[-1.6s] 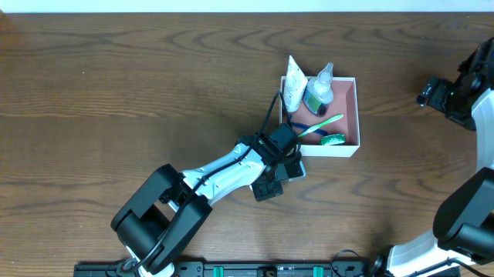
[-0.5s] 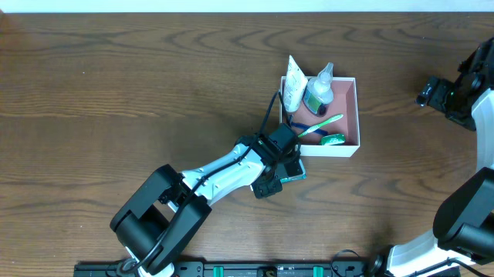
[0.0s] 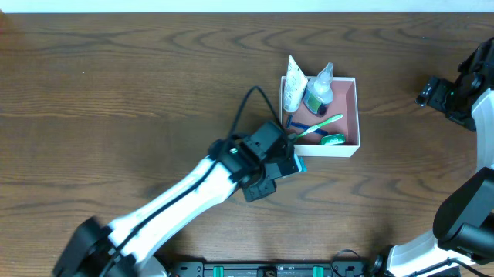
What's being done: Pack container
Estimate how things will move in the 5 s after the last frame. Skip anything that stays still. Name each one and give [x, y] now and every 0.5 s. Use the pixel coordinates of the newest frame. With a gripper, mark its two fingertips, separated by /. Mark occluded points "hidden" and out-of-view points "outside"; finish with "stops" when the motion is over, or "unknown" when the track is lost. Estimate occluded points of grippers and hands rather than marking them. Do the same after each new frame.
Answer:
teal toothpaste pack: [279, 168] hidden hidden [298, 128] stops
robot's left gripper: [262, 178]/[263, 181] [288, 140]/[290, 145] [315, 112]/[319, 120] [285, 92]/[305, 118] [199, 92]/[237, 112] [165, 115]/[207, 128] [164, 127]/[205, 140] [151, 139]/[193, 147] [124, 157]/[169, 158] [121, 151]/[166, 151] [128, 152]/[170, 153]

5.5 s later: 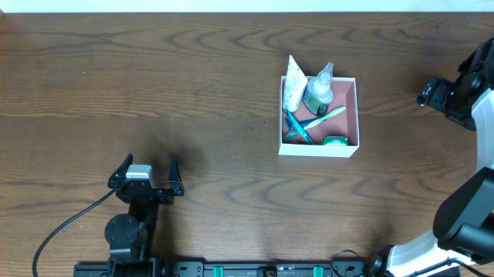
robot's right gripper: [424, 98]/[460, 116] [424, 98]/[460, 116] [424, 98]/[460, 116] [422, 98]/[462, 115] [397, 121]/[445, 131] [392, 155]/[439, 165] [376, 136]/[421, 138] [373, 143]/[418, 144] [366, 148]/[409, 147] [361, 154]/[402, 153] [361, 154]/[402, 153]

